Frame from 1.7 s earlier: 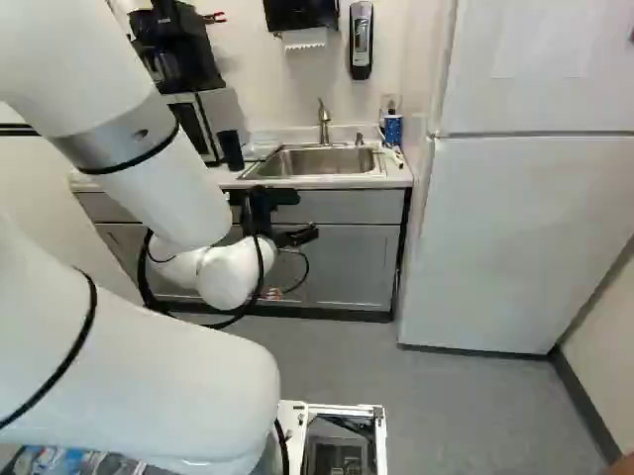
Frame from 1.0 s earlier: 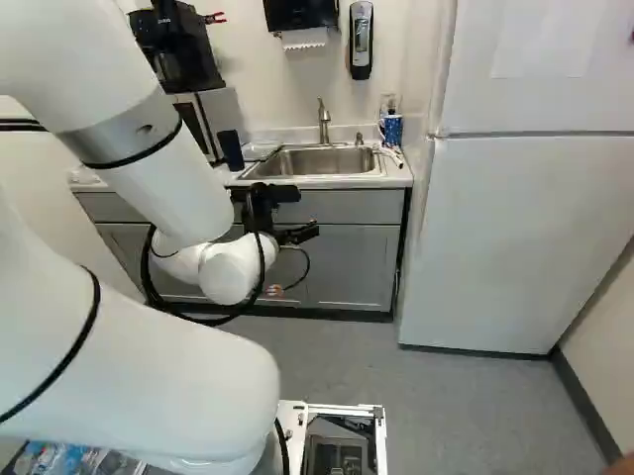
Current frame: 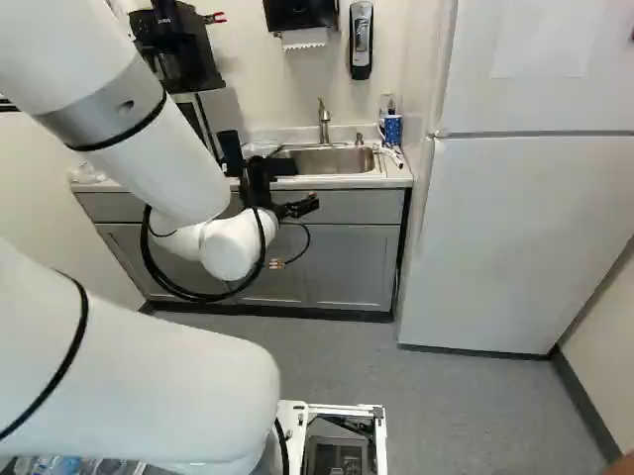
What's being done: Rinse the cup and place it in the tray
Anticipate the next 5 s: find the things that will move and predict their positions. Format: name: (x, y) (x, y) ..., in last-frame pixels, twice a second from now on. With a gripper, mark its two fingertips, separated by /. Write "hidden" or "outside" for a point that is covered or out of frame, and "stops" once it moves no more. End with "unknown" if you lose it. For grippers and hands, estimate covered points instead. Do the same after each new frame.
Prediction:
black two-finger gripper: (266, 198)/(314, 197) (266, 184)/(314, 183) (266, 169)/(314, 168) (266, 157)/(314, 156) (266, 147)/(314, 146) (265, 137)/(314, 136) (265, 127)/(314, 126) (264, 118)/(314, 117) (263, 111)/(314, 110) (263, 104)/(314, 103) (263, 99)/(314, 98)

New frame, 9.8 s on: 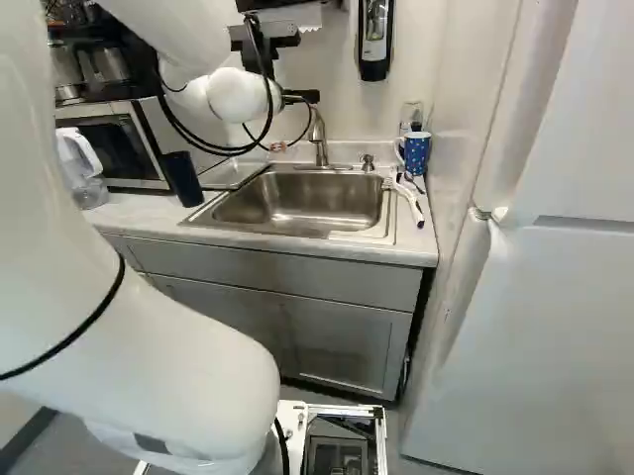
black two-finger gripper: (270, 97)/(317, 96) (275, 101)/(319, 101) (280, 105)/(322, 106) (284, 107)/(323, 108) (285, 105)/(322, 106) (285, 107)/(322, 108) (282, 106)/(320, 107) (279, 105)/(317, 106) (280, 105)/(318, 106) (283, 105)/(322, 107) (287, 107)/(329, 109)

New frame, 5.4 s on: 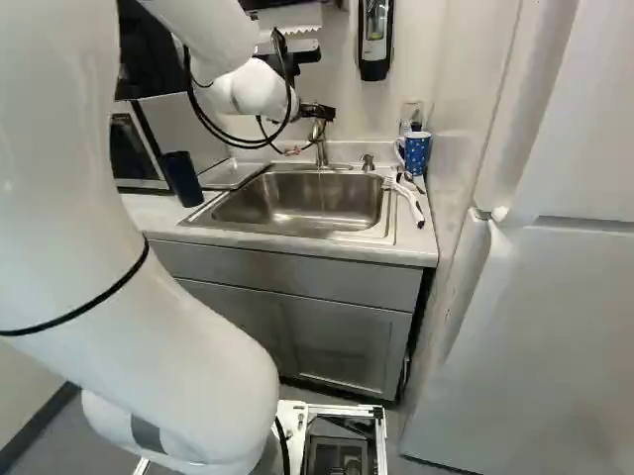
black two-finger gripper: (288, 114)/(332, 115) (280, 147)/(330, 144) (276, 158)/(329, 156) (272, 168)/(328, 168) (283, 156)/(333, 155) (295, 128)/(341, 127) (293, 112)/(335, 113) (285, 109)/(324, 110) (282, 105)/(320, 106) (278, 102)/(316, 103) (278, 101)/(316, 102)

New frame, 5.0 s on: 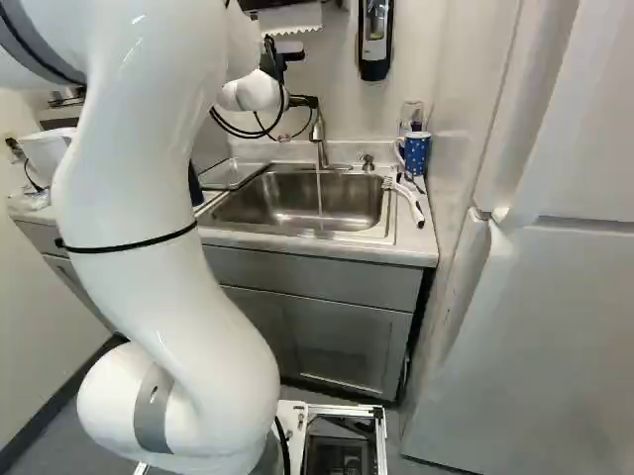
black two-finger gripper: (278, 101)/(316, 102) (280, 101)/(319, 102) (285, 102)/(326, 103) (293, 116)/(337, 117) (291, 147)/(339, 144) (285, 167)/(338, 165) (276, 177)/(333, 176) (264, 178)/(319, 176) (250, 180)/(302, 176) (234, 182)/(285, 176) (217, 185)/(268, 177)

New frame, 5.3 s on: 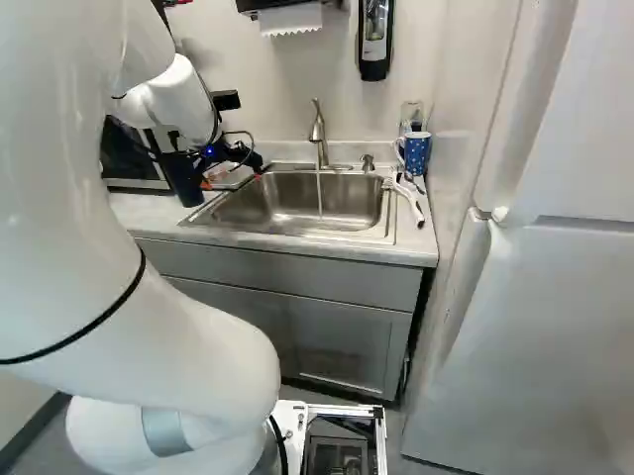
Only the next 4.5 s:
black two-finger gripper: (205, 187)/(258, 177) (186, 190)/(241, 179) (168, 192)/(226, 178) (167, 187)/(224, 174) (165, 183)/(220, 170) (163, 180)/(217, 168) (164, 177)/(215, 167) (165, 177)/(214, 167) stops

